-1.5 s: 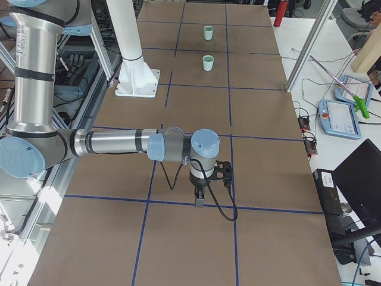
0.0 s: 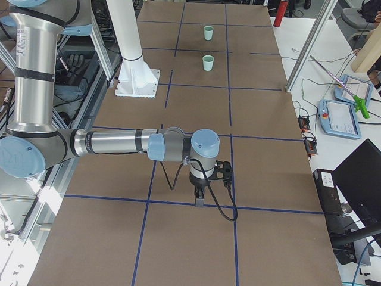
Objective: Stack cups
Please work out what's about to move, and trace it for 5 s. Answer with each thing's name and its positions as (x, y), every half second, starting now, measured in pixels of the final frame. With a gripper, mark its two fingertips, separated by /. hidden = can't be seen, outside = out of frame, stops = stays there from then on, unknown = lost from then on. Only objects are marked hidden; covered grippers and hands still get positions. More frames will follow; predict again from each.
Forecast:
pale green cup: (208, 33) (208, 33) (208, 33) (208, 33) (208, 32) (209, 30) (212, 26) (214, 22) (212, 35) (209, 48) (208, 54)
robot's left gripper: outside/(216, 4) (213, 14)/(213, 18) (210, 22)/(210, 26) (208, 27)/(207, 32) (208, 31)/(207, 33) (208, 28)/(208, 28) (215, 15)/(215, 16) (211, 26)/(211, 26) (207, 44)/(207, 44) (207, 49)/(207, 49) (208, 51)/(208, 52)

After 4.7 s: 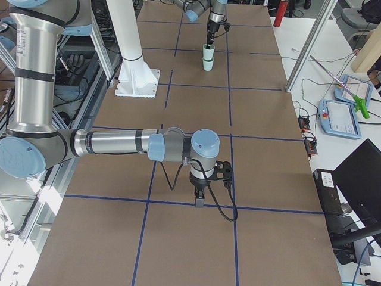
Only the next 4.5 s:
pale green cup: (208, 52) (208, 55) (208, 59) stops
robot's left gripper: (208, 50)/(208, 50) (208, 52)/(208, 52) (208, 50)/(209, 52) (221, 31)/(222, 35) (232, 10)/(229, 15) (229, 2)/(226, 7) outside/(222, 4) outside stops

